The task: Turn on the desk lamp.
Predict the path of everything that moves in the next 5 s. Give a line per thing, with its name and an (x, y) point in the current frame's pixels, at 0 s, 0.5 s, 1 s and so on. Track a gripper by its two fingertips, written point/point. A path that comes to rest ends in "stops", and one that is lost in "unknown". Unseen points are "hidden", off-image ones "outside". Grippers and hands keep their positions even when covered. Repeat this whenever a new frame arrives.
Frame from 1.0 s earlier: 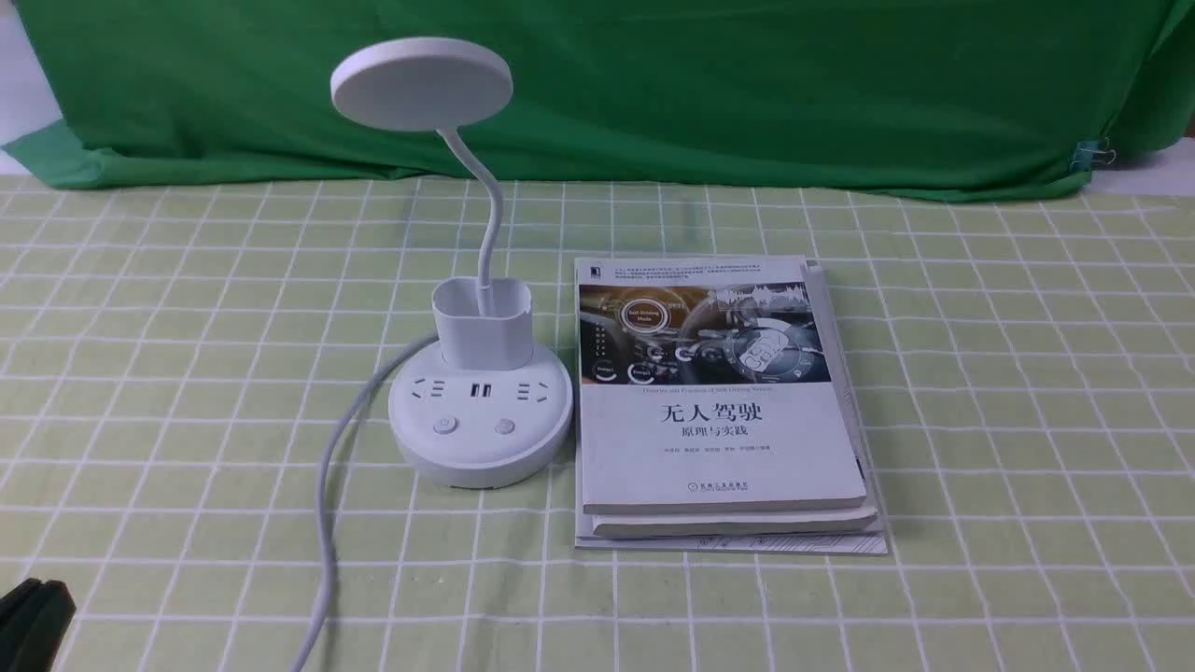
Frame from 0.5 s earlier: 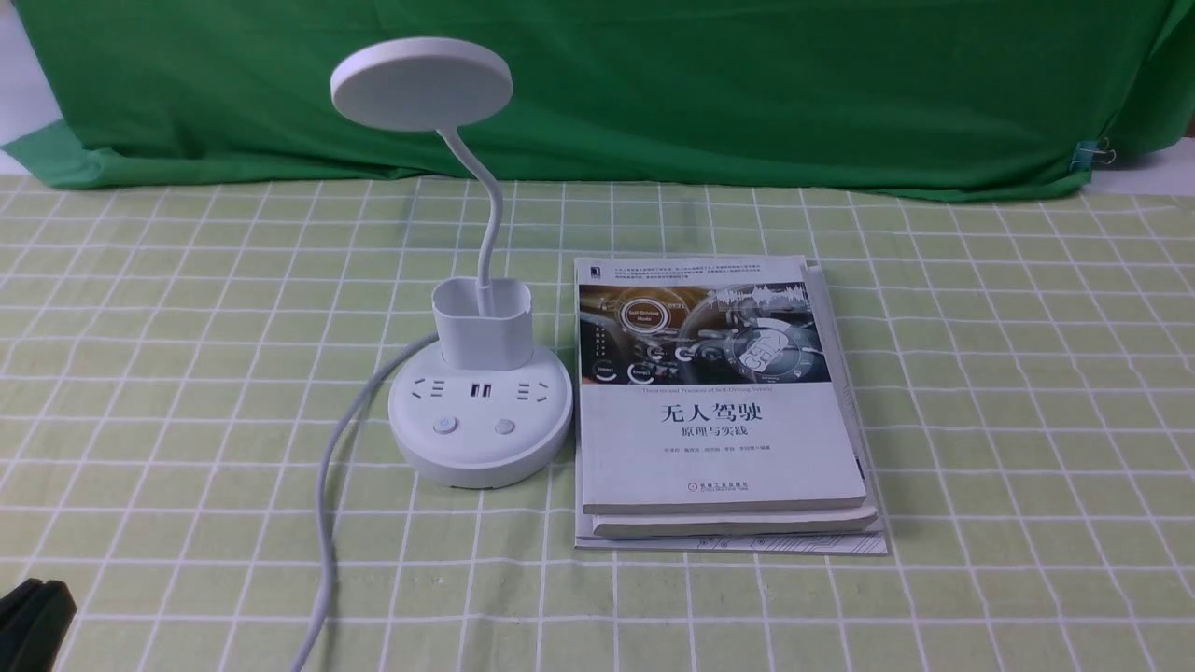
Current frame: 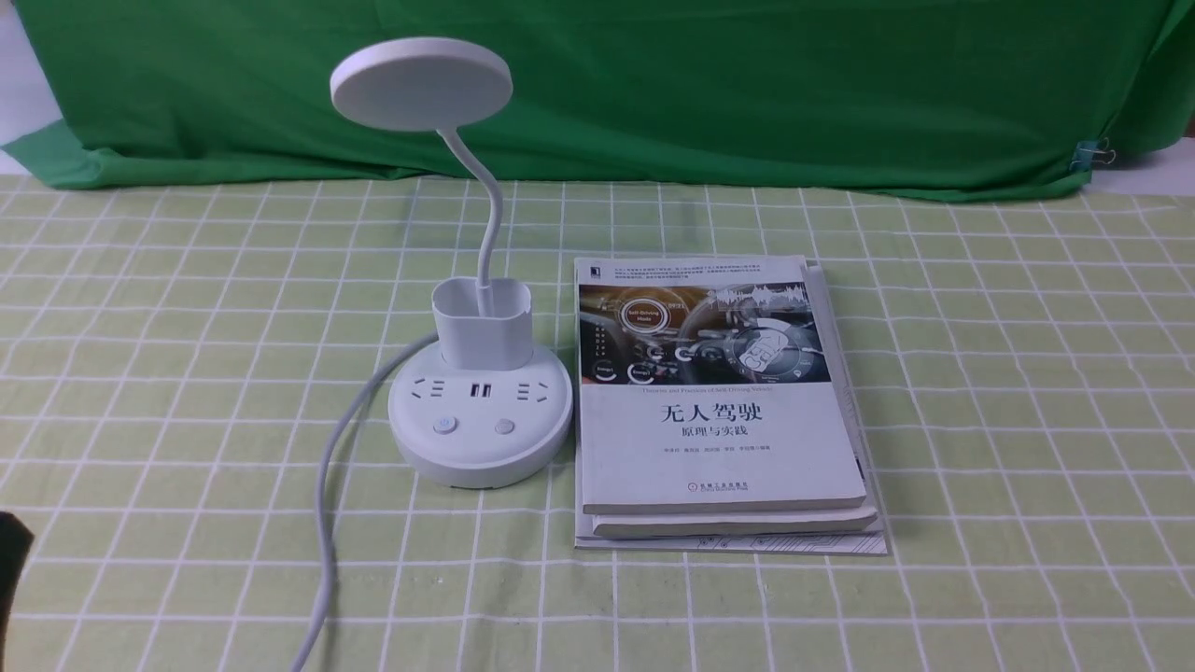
robot's left gripper: outside outside outside (126, 476)/(129, 475) (344, 495)/(347, 495) (504, 381)/(507, 382) (514, 408)/(517, 409) (514, 412)/(516, 413) (522, 413)/(524, 414) (514, 347)/(517, 348) (383, 497)/(385, 498)

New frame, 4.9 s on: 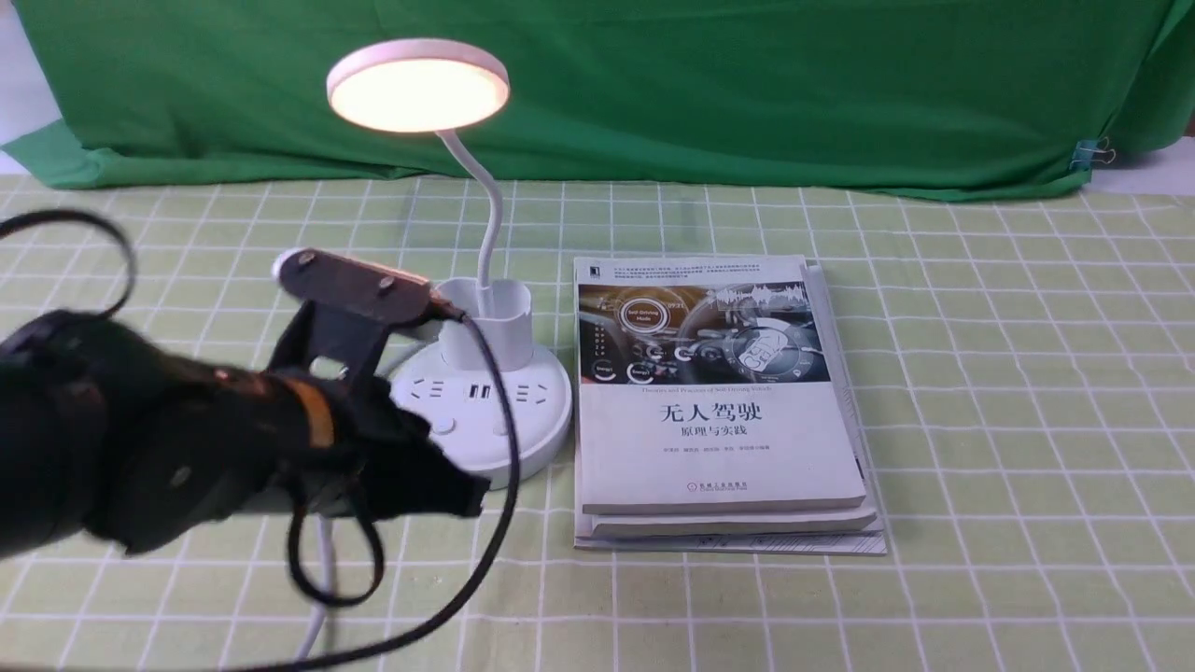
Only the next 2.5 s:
robot's left gripper: (434, 447)/(436, 448) (124, 570)/(128, 572) outside outside outside outside

